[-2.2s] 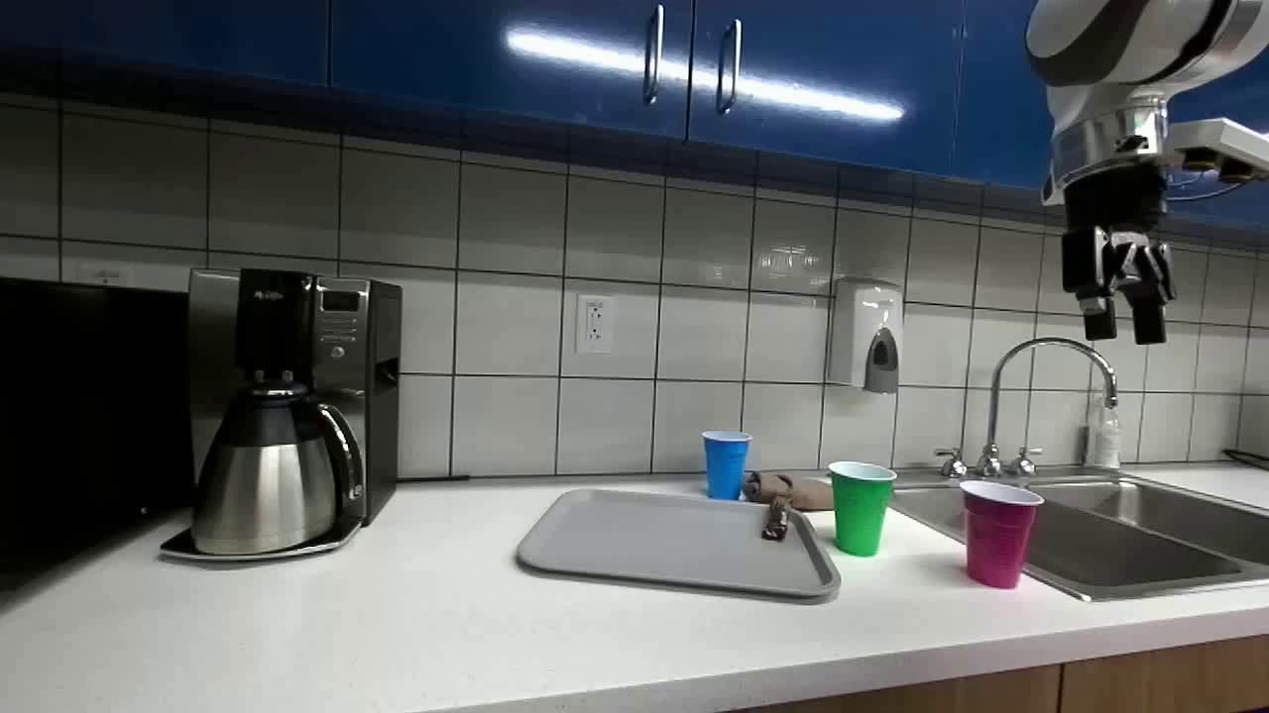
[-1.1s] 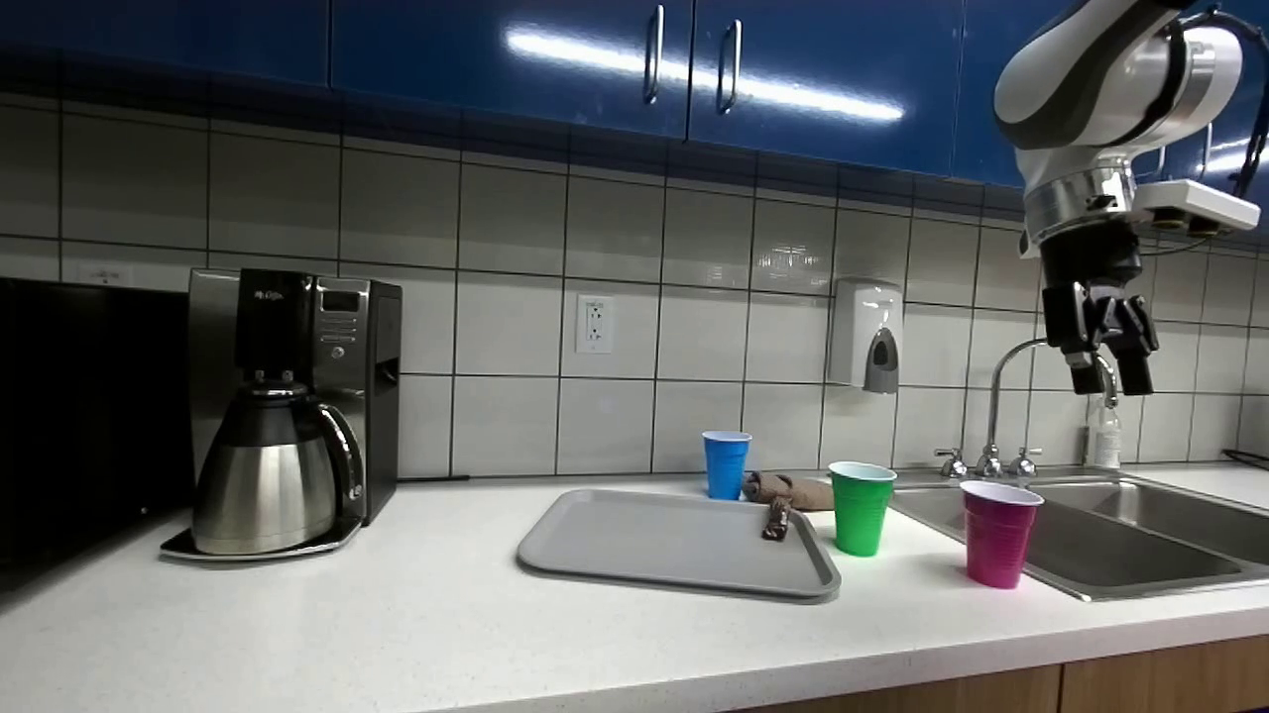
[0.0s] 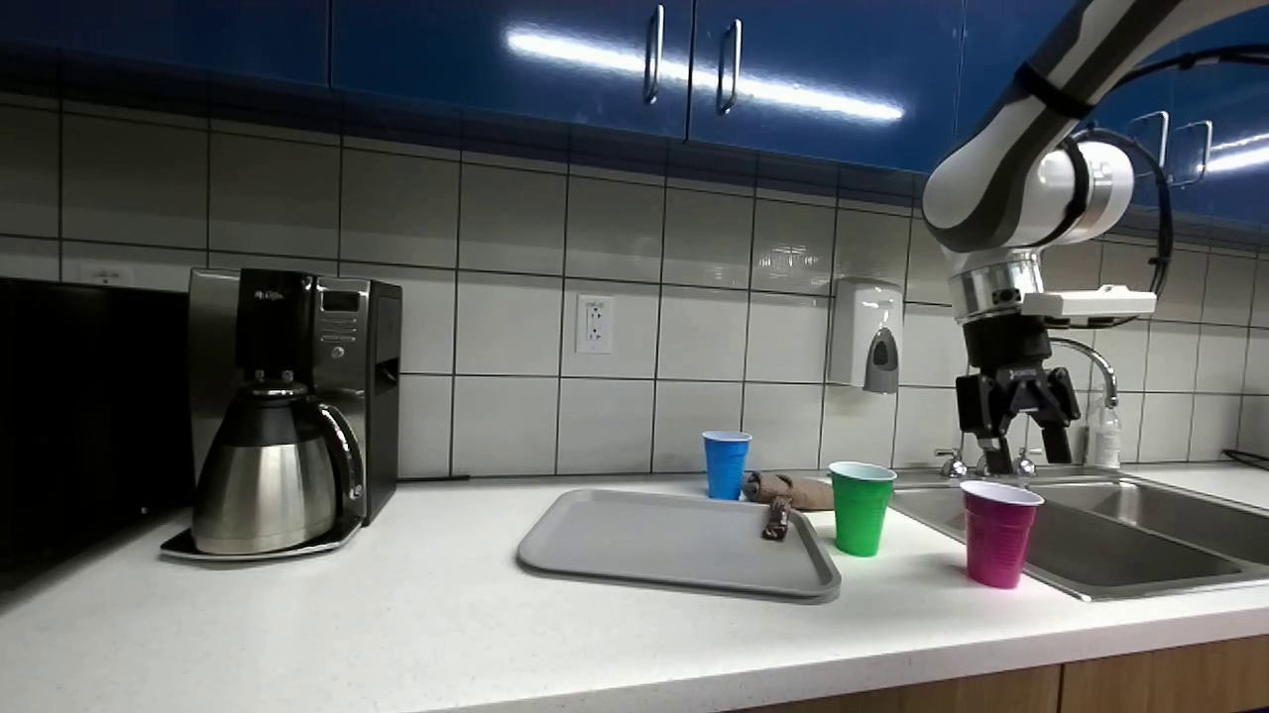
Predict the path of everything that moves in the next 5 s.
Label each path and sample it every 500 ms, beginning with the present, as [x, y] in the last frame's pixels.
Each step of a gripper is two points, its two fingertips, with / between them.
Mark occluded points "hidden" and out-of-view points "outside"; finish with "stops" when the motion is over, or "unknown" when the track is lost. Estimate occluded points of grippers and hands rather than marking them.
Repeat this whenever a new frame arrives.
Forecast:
gripper: [1056, 463]/[1007, 473] [1013, 469]/[963, 481] [977, 456]/[929, 469] [938, 454]/[891, 467] [902, 460]/[857, 472] [882, 468]/[837, 480] [870, 476]/[827, 487] [862, 479]/[821, 491] [853, 487]/[833, 493] [845, 490]/[844, 490] [846, 483]/[844, 484]

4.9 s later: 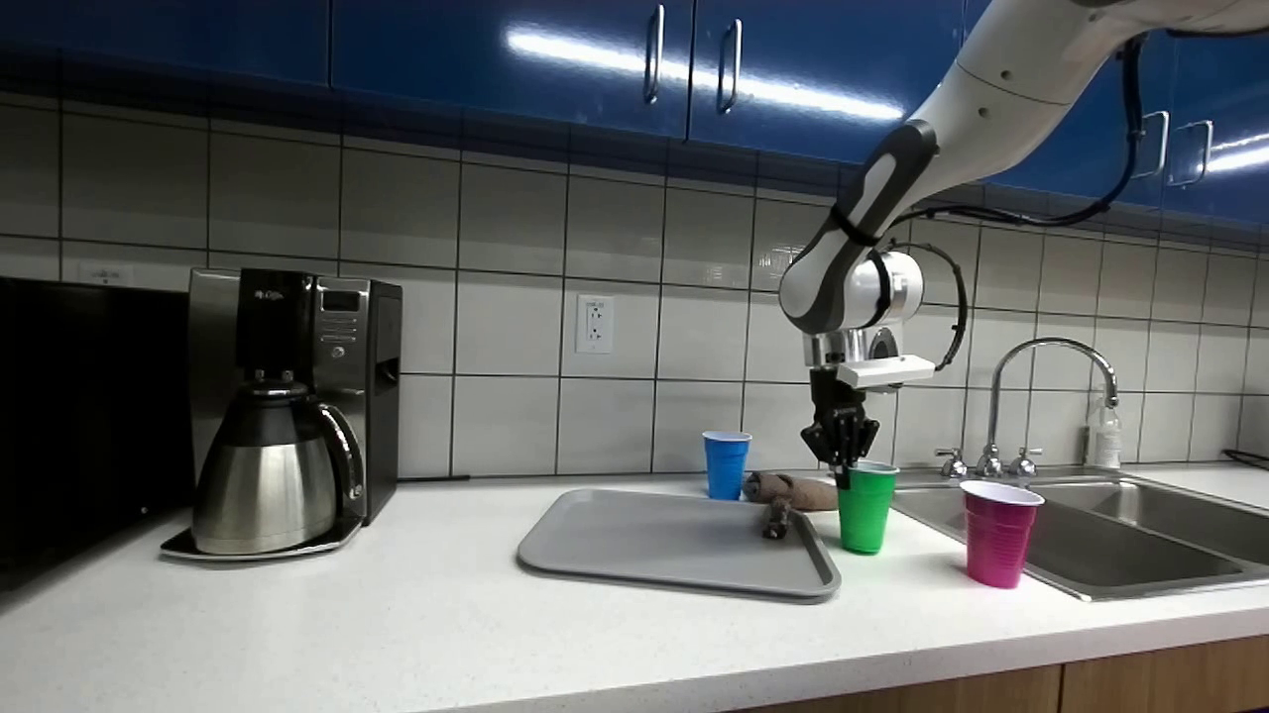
green plastic cup: [866, 505] [864, 480] [851, 459] [821, 453] [792, 456] [764, 460] [736, 465] [713, 477] [696, 495] [685, 501] [675, 507]
gripper: [846, 488]/[845, 488] [845, 464]/[843, 464] [832, 442]/[830, 443] [804, 434]/[802, 434] [772, 436]/[771, 436] [745, 439]/[743, 440] [718, 447]/[717, 447] [695, 459]/[694, 460] [680, 477]/[678, 478] [670, 493]/[668, 494] [657, 488]/[655, 488]

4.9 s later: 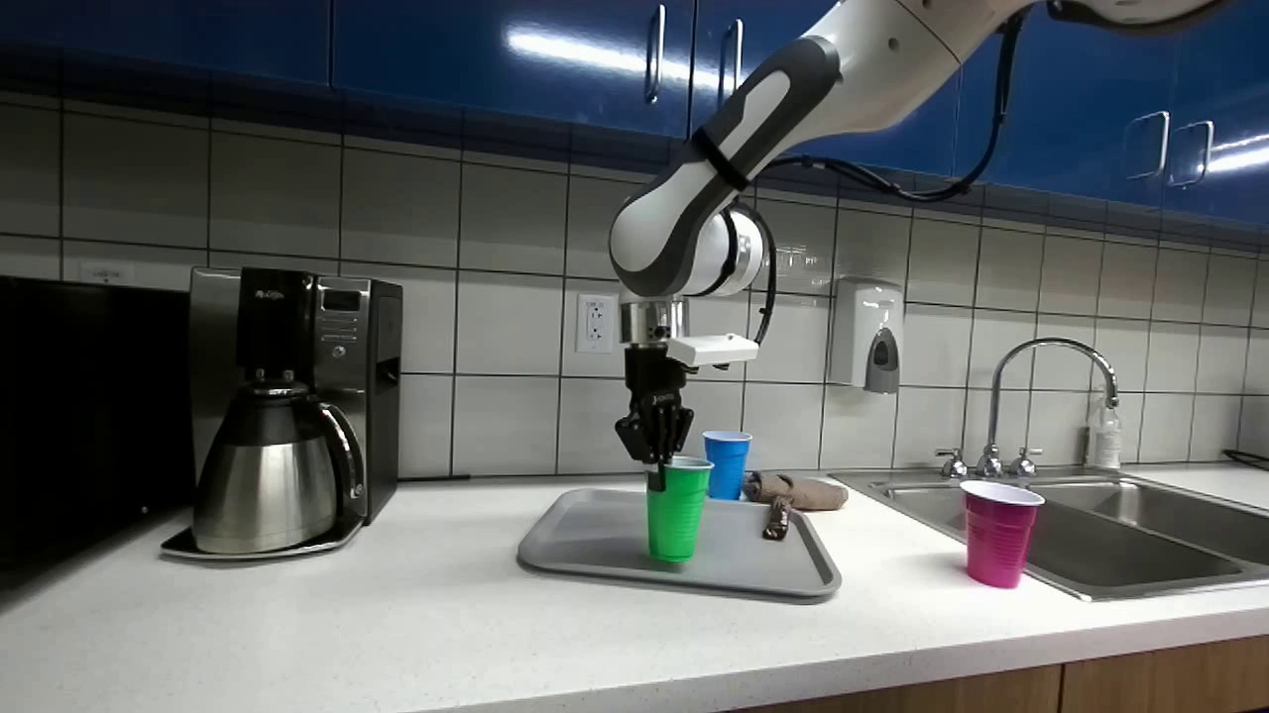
gripper: [660, 489]/[658, 490] [648, 491]/[646, 492] [647, 498]/[645, 499] [664, 494]/[641, 507] [679, 472]/[643, 491] [687, 453]/[650, 470] [707, 438]/[669, 450] [747, 434]/[707, 443] [789, 423]/[750, 431] [834, 410]/[794, 417] [887, 402]/[847, 406]

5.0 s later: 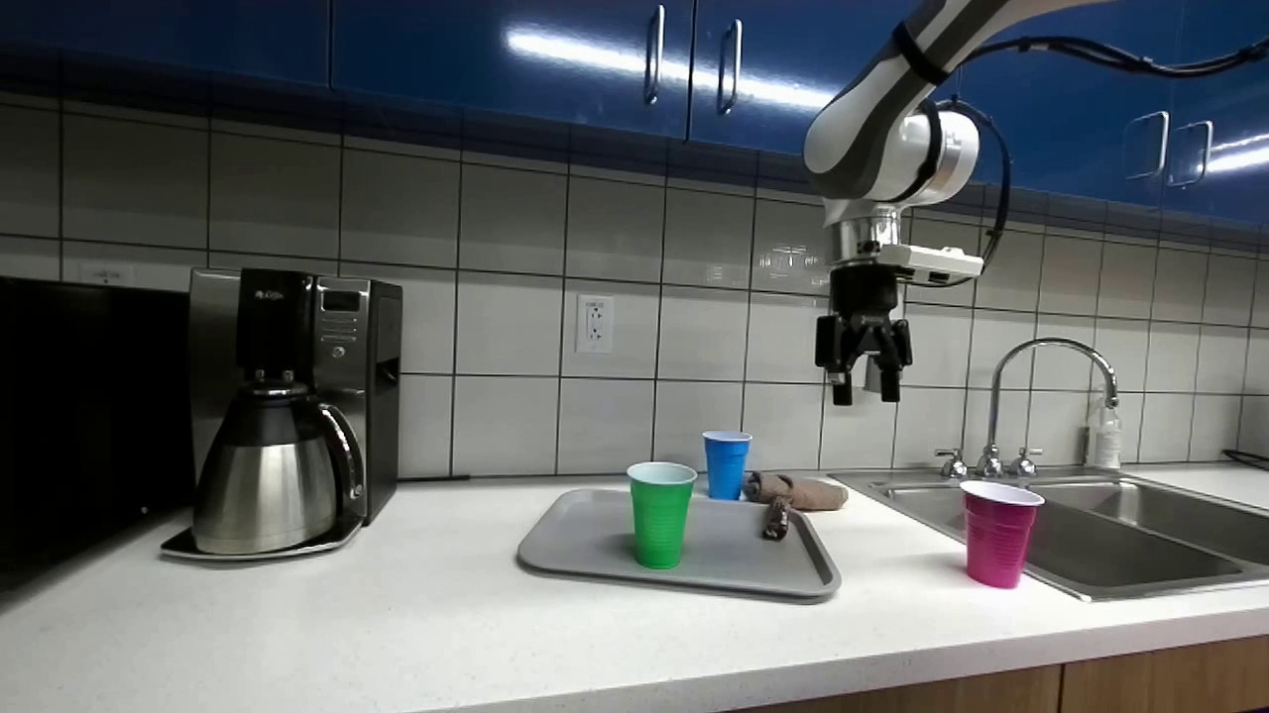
gripper: [887, 402]/[847, 406] [928, 408]/[886, 411] [957, 415]/[916, 420] [975, 433]/[932, 439] [983, 450]/[940, 456] [987, 463]/[943, 471] [986, 464]/[942, 471] [986, 465]/[942, 472] [981, 466]/[937, 474] [985, 482]/[942, 491] [991, 502]/[949, 511]

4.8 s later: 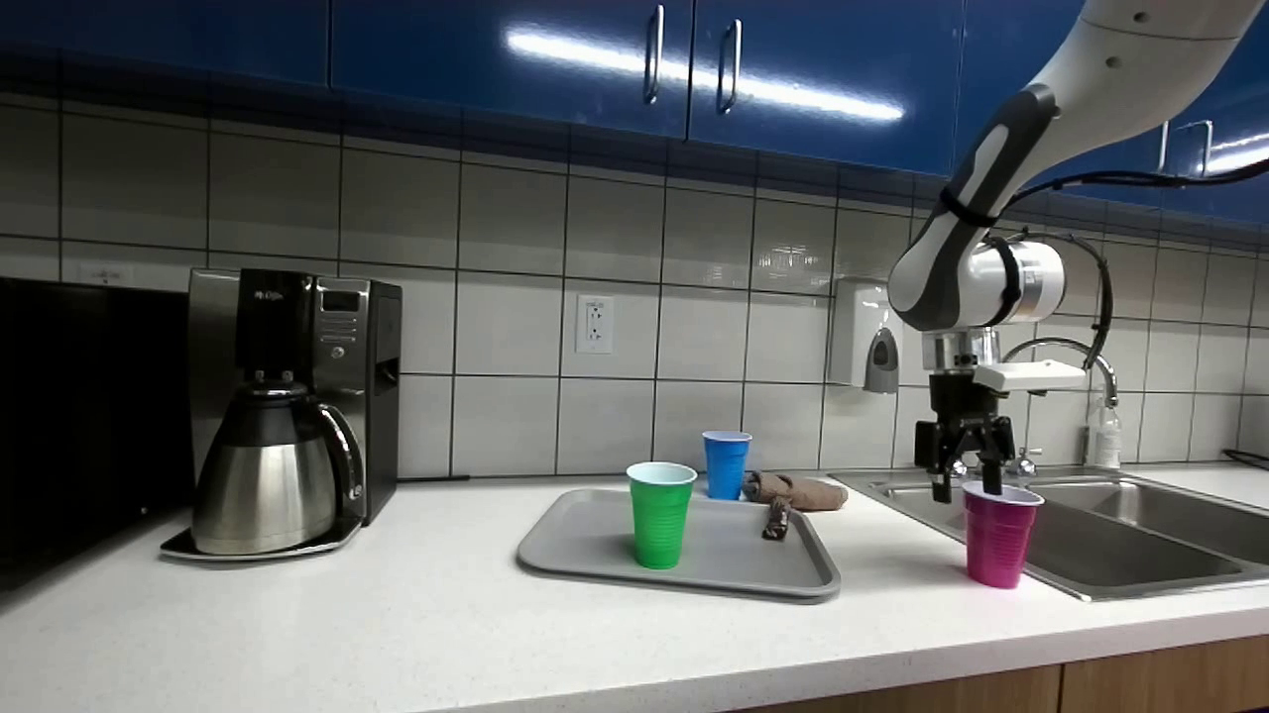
magenta plastic cup: [999, 533] [999, 533] [998, 533] [996, 532] [983, 511] [933, 491] [889, 479] [858, 481] [837, 489] [819, 501] [806, 503]
gripper: [990, 493]/[947, 502] [989, 512]/[954, 521] [978, 520]/[968, 522] [976, 518]/[975, 518] [964, 500]/[963, 500] [919, 475]/[917, 476] [875, 466]/[874, 467] [846, 470]/[845, 471] [828, 480]/[827, 480] [810, 494]/[809, 495] [797, 497]/[797, 498]

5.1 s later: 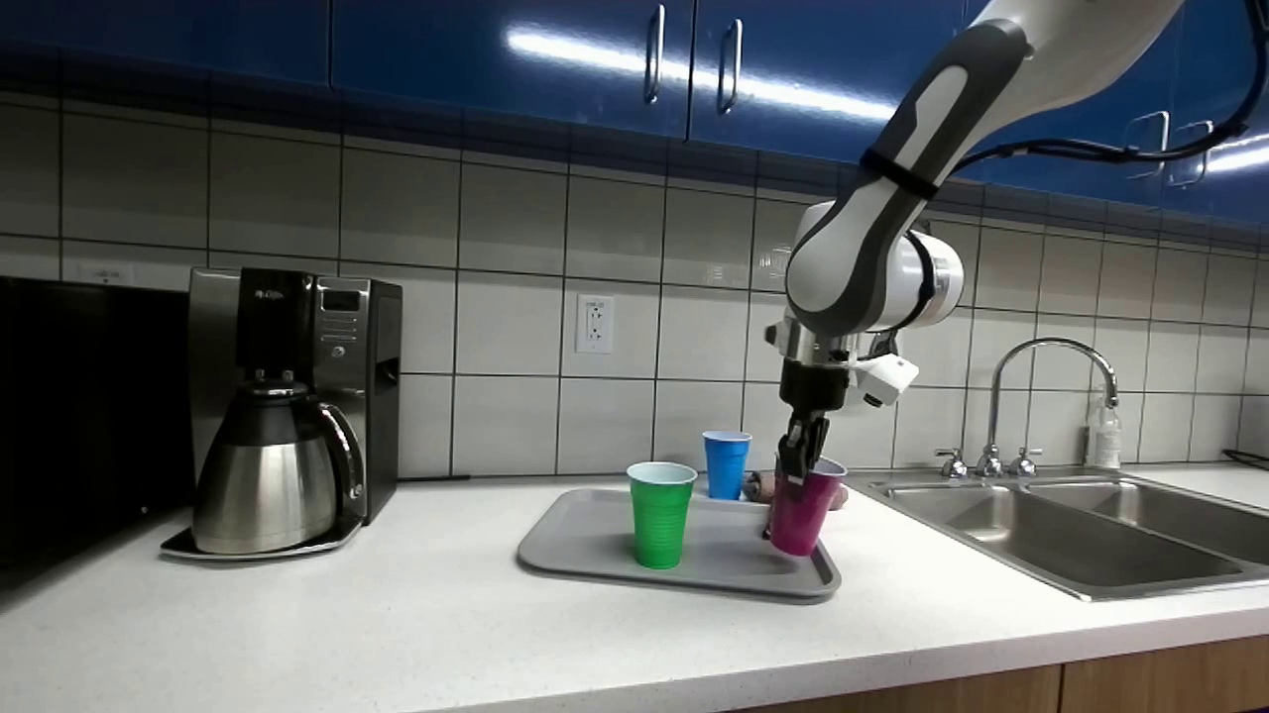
gripper: [796, 497]/[796, 498] [792, 499]/[791, 500] [793, 504]/[793, 505] [790, 507]/[789, 508] [783, 513]/[783, 514] [784, 510]/[778, 522] [792, 496]/[777, 523] [790, 481]/[772, 508] [777, 453]/[754, 475] [767, 420]/[741, 437] [757, 431]/[729, 447]

